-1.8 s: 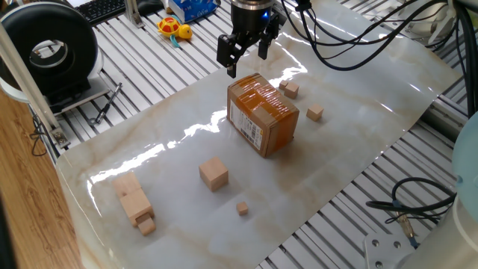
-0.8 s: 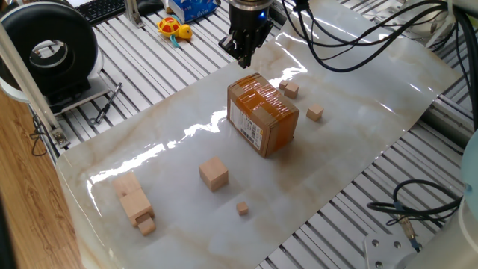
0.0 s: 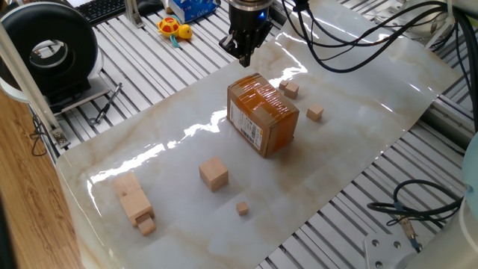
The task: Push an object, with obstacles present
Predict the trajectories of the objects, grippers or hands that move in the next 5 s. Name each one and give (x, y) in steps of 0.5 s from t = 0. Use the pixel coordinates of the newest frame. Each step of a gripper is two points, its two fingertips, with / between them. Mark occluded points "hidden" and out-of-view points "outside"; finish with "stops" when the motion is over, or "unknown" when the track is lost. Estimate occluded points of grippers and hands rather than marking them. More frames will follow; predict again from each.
gripper: (243, 64)/(244, 64) (243, 64)/(244, 64) (243, 64)/(244, 64) (242, 65)/(243, 65) (235, 63)/(236, 62) (228, 60)/(228, 59) (242, 60)/(243, 60) (254, 62)/(254, 62) (275, 56)/(276, 56) (277, 50)/(278, 50) (289, 38)/(290, 38)

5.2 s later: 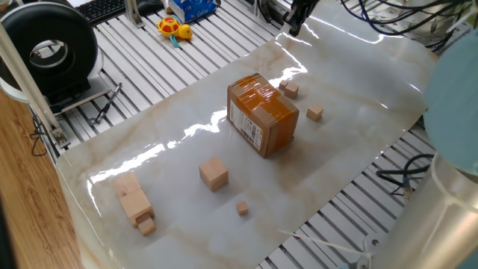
gripper: (292, 36)/(292, 35) (298, 39)/(298, 39) (296, 48)/(296, 47) (300, 54)/(300, 53) (301, 60)/(302, 60) (300, 66)/(300, 66) (296, 71)/(296, 71) (292, 77)/(293, 77) (292, 81)/(292, 81) stops

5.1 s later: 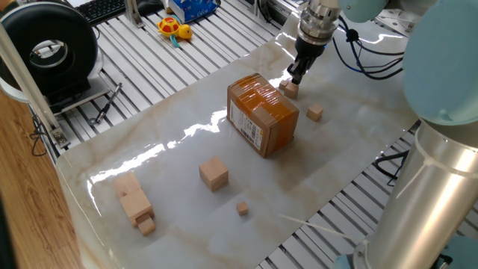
small wooden cube: (291, 90) (289, 93) (284, 95) (280, 96) stops
gripper: (294, 84)/(294, 84) (291, 89)/(292, 88) (285, 92)/(286, 92) (282, 92)/(282, 92) (285, 86)/(285, 86) (287, 86)/(287, 86) (290, 86)/(291, 86) (290, 90)/(290, 90) (290, 93)/(291, 93) (290, 99)/(290, 99) (287, 100)/(288, 99)

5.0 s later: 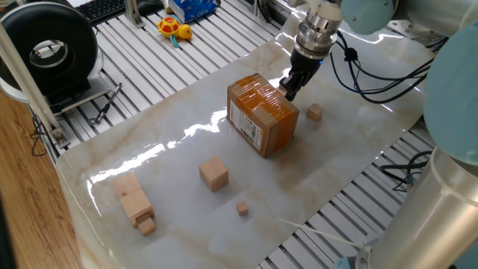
gripper: (287, 100)/(288, 99) (285, 98)/(285, 98) (279, 94)/(279, 94) (277, 94)/(277, 94) (280, 95)/(281, 94) (280, 95)/(280, 95) (273, 90)/(274, 90) (275, 90)/(275, 90) (276, 90)/(276, 90) (278, 92)/(278, 92) (279, 95)/(279, 95)

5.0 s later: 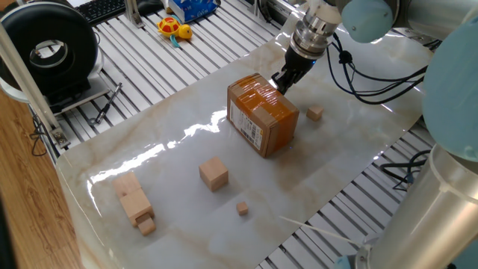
gripper: (278, 95)/(279, 94) (278, 96)/(278, 96) (273, 95)/(274, 95) (266, 90)/(266, 90) (260, 85)/(260, 85) (252, 80)/(252, 80) (248, 77)/(248, 77) (252, 75)/(252, 75) (253, 75)/(253, 75) (256, 76)/(257, 76) (260, 78)/(260, 78)

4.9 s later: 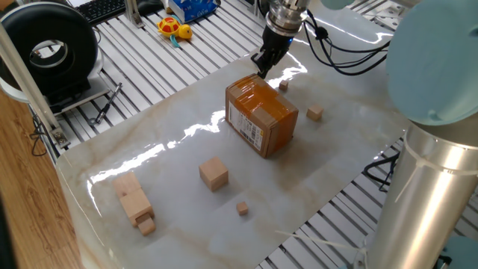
gripper: (260, 78)/(260, 78) (260, 78)/(260, 78) (261, 79)/(262, 79) (262, 83)/(262, 83) (259, 84)/(259, 84) (254, 83)/(254, 82) (247, 81)/(248, 81) (248, 78)/(249, 78) (253, 81)/(253, 81) (249, 83)/(249, 83) (241, 84)/(241, 84)

